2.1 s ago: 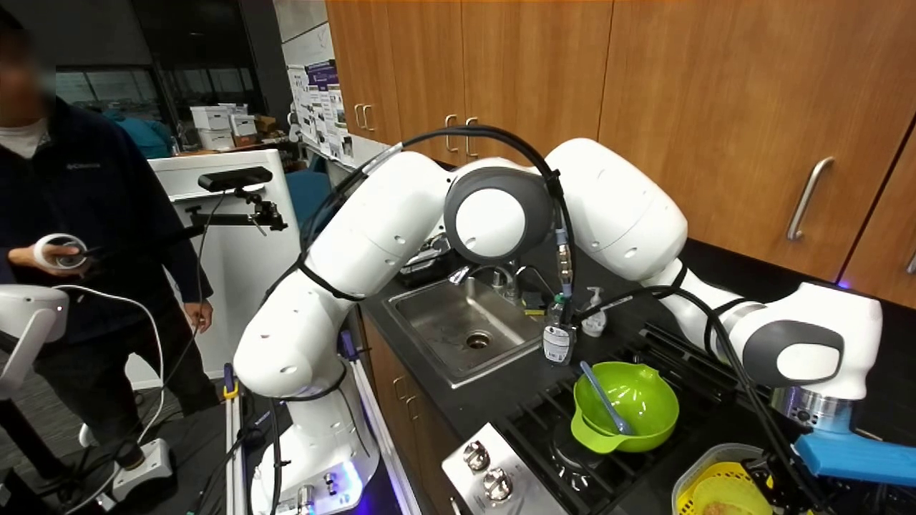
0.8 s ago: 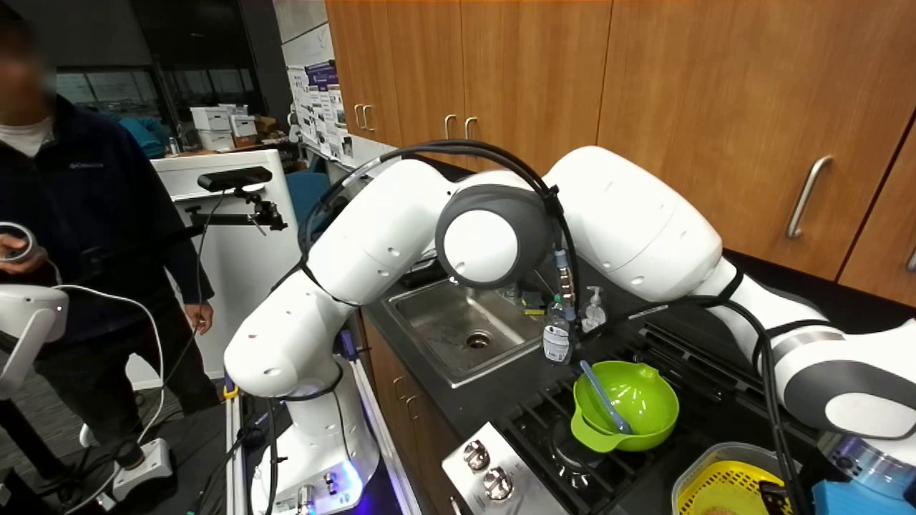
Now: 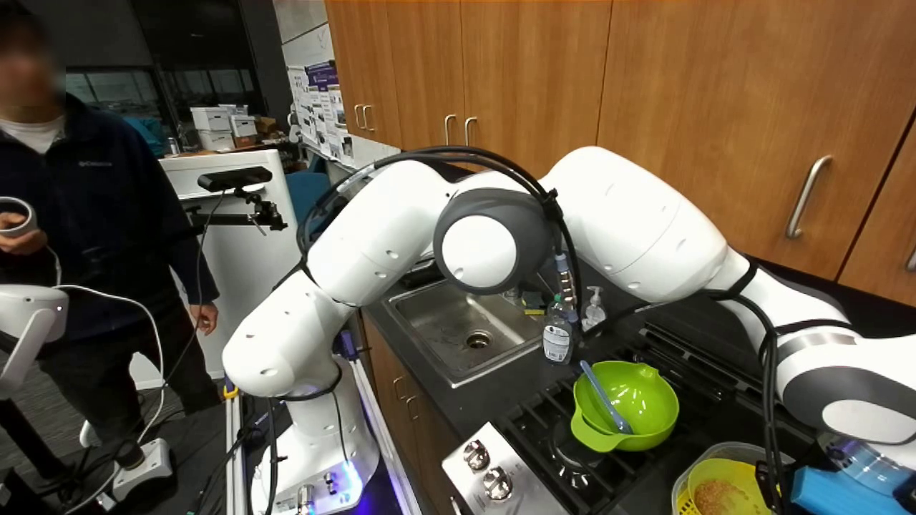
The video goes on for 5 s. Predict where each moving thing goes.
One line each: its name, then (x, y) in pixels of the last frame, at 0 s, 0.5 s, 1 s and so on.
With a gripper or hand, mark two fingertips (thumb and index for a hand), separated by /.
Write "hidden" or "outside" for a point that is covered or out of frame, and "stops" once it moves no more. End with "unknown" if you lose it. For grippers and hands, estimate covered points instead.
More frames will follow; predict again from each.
small light-green bowl: (730, 495) (731, 492) (733, 490) (733, 486) (729, 479) (723, 472) (721, 470) (725, 464) (733, 450) (729, 437) (718, 432)
brown food bits: (719, 498) (721, 496) (723, 495) (724, 492) (722, 484) (717, 476) (715, 473) (718, 467) (723, 454) (719, 443) (710, 436)
human hand on the left: (24, 219)/(43, 237) (26, 202)/(42, 220) (28, 184)/(42, 203) (33, 170)/(45, 188) (48, 170)/(61, 187) (57, 170)/(69, 185) (54, 160)/(69, 172) (60, 146)/(76, 157) (77, 140)/(94, 150) (86, 138)/(103, 148) (75, 154)/(92, 165)
gripper: outside outside outside outside (777, 514)/(774, 512) (766, 498)/(762, 496) (761, 492)/(758, 490) (774, 497)/(771, 495) (778, 472)/(775, 470) (767, 448)/(764, 447) (755, 441)/(752, 439)

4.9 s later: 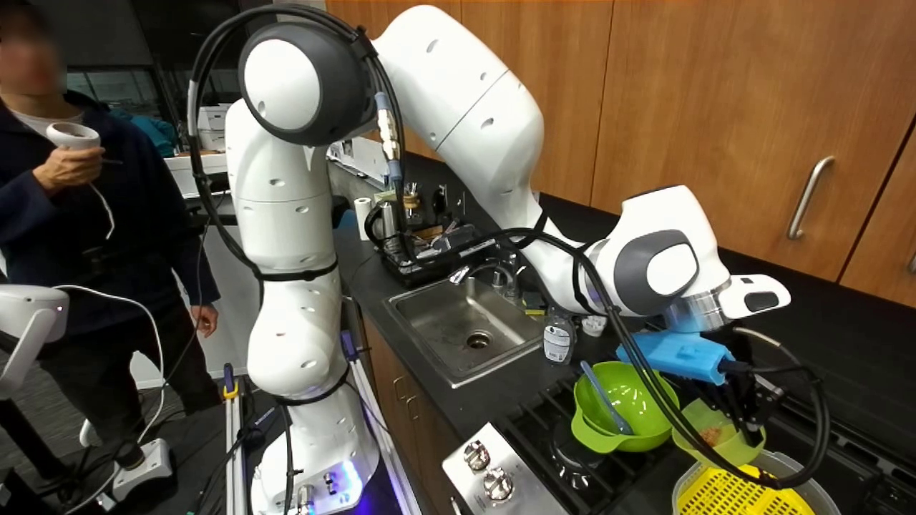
small light-green bowl: (719, 432) (717, 430) (717, 428) (724, 405) (709, 374) (683, 356) (667, 347) (662, 346) stops
brown food bits: (710, 436) (709, 435) (710, 431) (714, 412) (699, 383) (675, 366) (660, 357) (656, 356) (658, 362) stops
human hand on the left: (87, 140)/(105, 150) (6, 235)/(17, 252) (32, 246)/(40, 263) (57, 230)/(67, 246) (81, 220)/(90, 235) (89, 217)/(99, 230) (86, 219)/(96, 232) (81, 219)/(92, 232) (75, 213)/(87, 225) (68, 200)/(82, 213) (65, 194)/(80, 206)
gripper: (756, 441)/(753, 440) (754, 440)/(751, 439) (755, 436)/(752, 435) (770, 410)/(767, 409) (743, 358)/(740, 359) (711, 339)/(708, 340) (686, 323)/(684, 324) (684, 330)/(682, 331) (694, 334)/(692, 335) (692, 335)/(690, 336) (671, 342)/(669, 343)

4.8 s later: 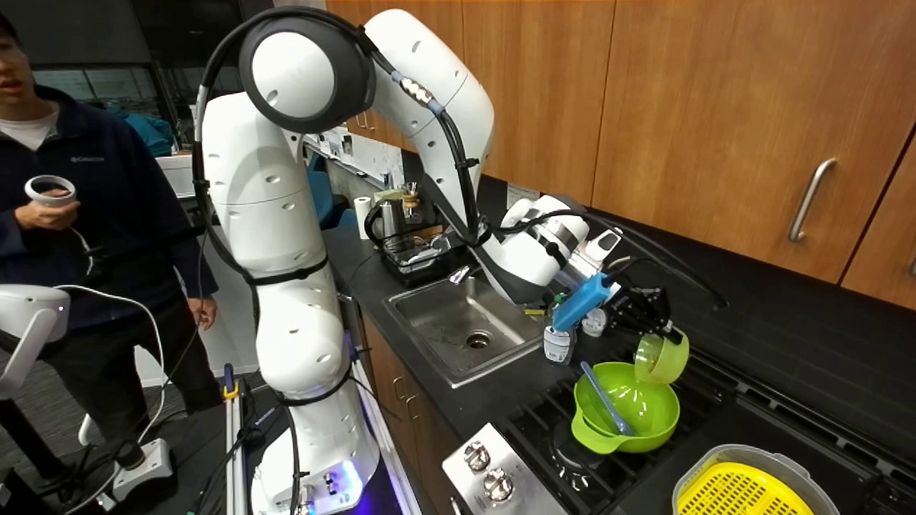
small light-green bowl: (661, 355) (664, 350) (667, 345) (671, 339) (674, 333) (678, 329) (682, 326) (688, 322) (693, 318) (695, 325) (696, 346)
brown food bits: (653, 366) (653, 367) (654, 367) (649, 374) (622, 408) (611, 424) stops
human hand on the left: (64, 193)/(79, 206) (66, 194)/(81, 207) (67, 195)/(83, 207) (68, 196)/(84, 207) (63, 196)/(81, 206) (59, 196)/(78, 205) (56, 195)/(76, 205) (54, 194)/(75, 204) (55, 194)/(74, 204) (53, 201)/(71, 212) (45, 217)/(59, 231)
gripper: (680, 339)/(678, 340) (666, 340)/(664, 341) (674, 326)/(672, 327) (681, 317)/(679, 319) (683, 311)/(682, 313) (687, 307)/(686, 308) (690, 305)/(689, 307) (696, 302)/(695, 304) (700, 297)/(699, 298) (702, 299)/(701, 301) (714, 330)/(712, 331)

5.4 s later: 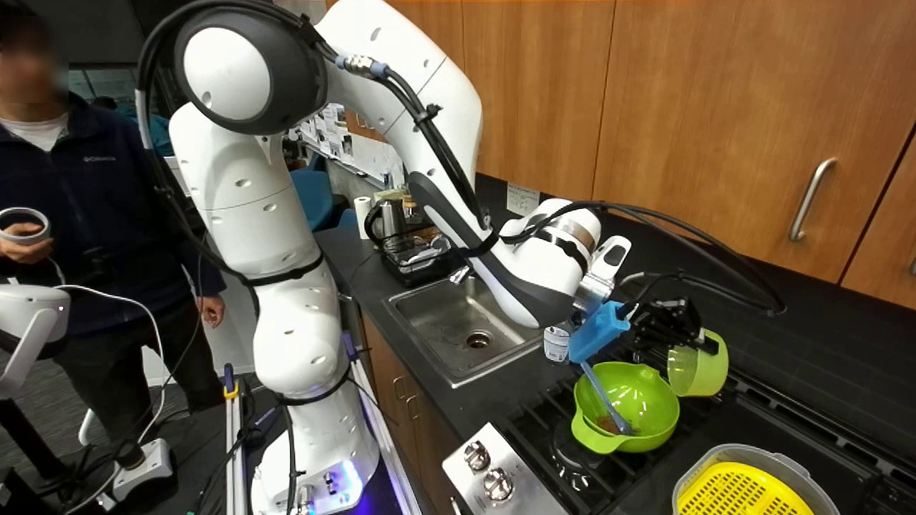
small light-green bowl: (697, 363) (702, 394) (707, 425) (715, 462) (754, 481) (745, 463) (735, 446) (729, 436) (736, 457) (740, 469) (739, 474)
human hand on the left: (39, 229)/(50, 246) (24, 249)/(34, 265) (10, 269)/(17, 283) (11, 270)/(19, 284) (3, 279)/(10, 292) outside outside outside outside (51, 246)/(63, 261) (107, 229)/(119, 241)
human hand on the right: (203, 318)/(213, 326) (200, 320)/(210, 328) (196, 322)/(206, 329) stops
gripper: (716, 347)/(714, 348) (731, 381)/(728, 381) (741, 425)/(738, 424) (749, 469)/(746, 468) (789, 490)/(785, 489) (804, 459)/(800, 458) (779, 446)/(776, 445) (771, 448)/(768, 447) (782, 480)/(779, 478) (785, 495)/(781, 493) (783, 499)/(780, 496)

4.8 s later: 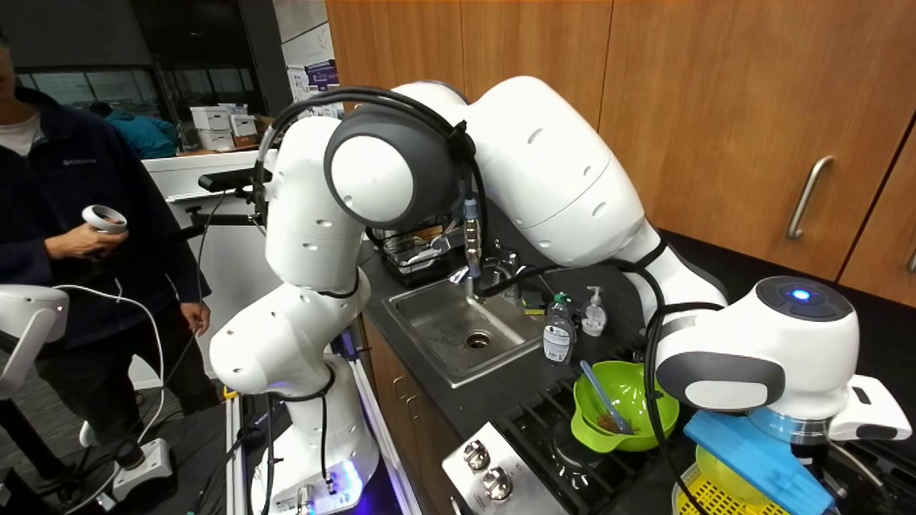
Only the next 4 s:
human hand on the left: (112, 227)/(126, 236) (101, 232)/(108, 248) (97, 240)/(93, 259) (93, 246)/(93, 266) (87, 246)/(91, 265) (73, 243)/(82, 260) outside outside outside
human hand on the right: (189, 326)/(199, 335) (194, 319)/(203, 326) (192, 323)/(202, 330) (192, 322)/(202, 330) (192, 325)/(202, 333) (180, 330)/(192, 339) (159, 340)/(173, 351) outside outside
gripper: (784, 495)/(780, 493) (780, 511)/(777, 508) outside outside outside outside/(761, 507) stops

